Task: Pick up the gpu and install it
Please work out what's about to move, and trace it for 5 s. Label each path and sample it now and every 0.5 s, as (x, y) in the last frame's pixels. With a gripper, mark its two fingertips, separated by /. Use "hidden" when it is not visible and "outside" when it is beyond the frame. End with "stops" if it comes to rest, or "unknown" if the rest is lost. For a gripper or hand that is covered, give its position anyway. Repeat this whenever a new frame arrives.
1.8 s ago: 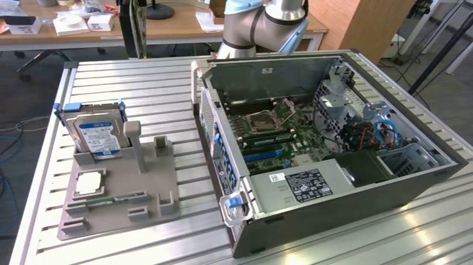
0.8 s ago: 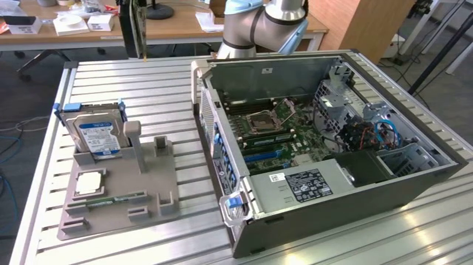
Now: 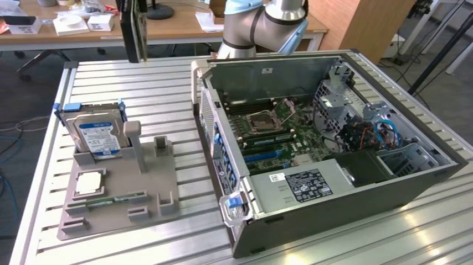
graphics card: (133, 21) (134, 28) (135, 35) (137, 42) (138, 49) (139, 54) (140, 60) (141, 66) (142, 71) (143, 75) (143, 77)
gripper: (155, 12)/(140, 11) (156, 20)/(141, 20) (157, 27)/(143, 27) (158, 35)/(144, 34) (159, 41)/(145, 41) (160, 48)/(146, 48) (160, 54)/(147, 54) (161, 60)/(148, 60) (162, 65)/(149, 65) (162, 70)/(149, 70) (162, 72)/(150, 72)

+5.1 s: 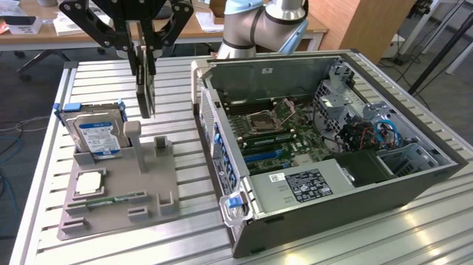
graphics card: (143, 77) (156, 76) (169, 75) (182, 74) (195, 73) (210, 72) (225, 71) (240, 69) (255, 68) (267, 66) (279, 65)
gripper: (162, 72)/(150, 72) (167, 71)/(155, 72) (180, 71)/(168, 71) (196, 69)/(184, 70) (211, 68)/(199, 68) (225, 67)/(214, 67) (239, 66)/(228, 66) (252, 65)/(242, 65) (265, 64)/(255, 64) (278, 63)/(268, 63) (289, 63)/(279, 63)

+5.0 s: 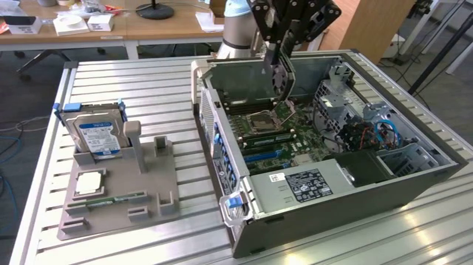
graphics card: (279, 65) (288, 64) (295, 63) (299, 61) (304, 60) (306, 59) (306, 59) (307, 59) (306, 59) (305, 62) (303, 65)
gripper: (289, 63)/(279, 63) (298, 62)/(289, 62) (306, 62)/(297, 61) (312, 61)/(304, 61) (319, 61)/(310, 60) (324, 60)/(315, 60) (324, 60)/(316, 60) (324, 60)/(316, 61) (323, 61)/(315, 61) (322, 63)/(314, 64) (320, 67)/(313, 68)

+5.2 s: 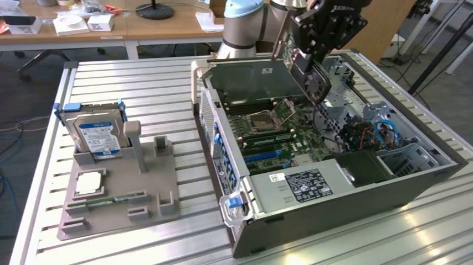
graphics card: (302, 66) (301, 70) (299, 73) (299, 75) (299, 77) (299, 78) stops
gripper: (319, 69)/(312, 70) (317, 73)/(310, 74) (316, 77)/(309, 78) (315, 80)/(308, 81) (315, 82)/(308, 83) stops

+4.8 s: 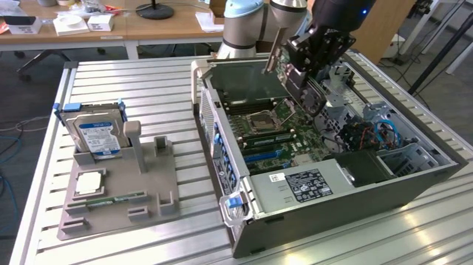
graphics card: (296, 79) (295, 80) (293, 81) (292, 82) (290, 83) (289, 85) (289, 86) (288, 88) stops
gripper: (313, 84)/(306, 85) (312, 84)/(306, 86) (311, 85)/(305, 87) (310, 86)/(305, 88) (309, 86)/(305, 90) (308, 87)/(304, 91) (307, 88)/(304, 92) (306, 89)/(304, 93) (306, 90)/(304, 95) stops

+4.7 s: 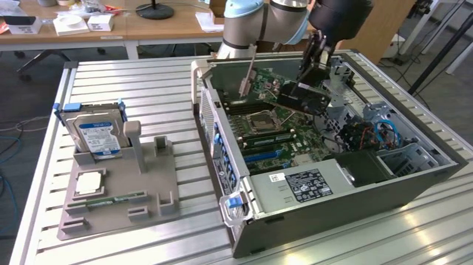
graphics card: (286, 91) (286, 91) (288, 93) (291, 94) (294, 95) (297, 96) (297, 97) (296, 98) (296, 99) (296, 100) (294, 103)
gripper: (305, 91)/(305, 97) (305, 92)/(305, 98) (307, 93)/(308, 99) (310, 93)/(311, 99) (312, 93)/(314, 99) (314, 93)/(317, 99) (315, 93)/(318, 99) (314, 93)/(318, 99) (314, 93)/(318, 99) (313, 95)/(317, 101) (312, 99)/(315, 105)

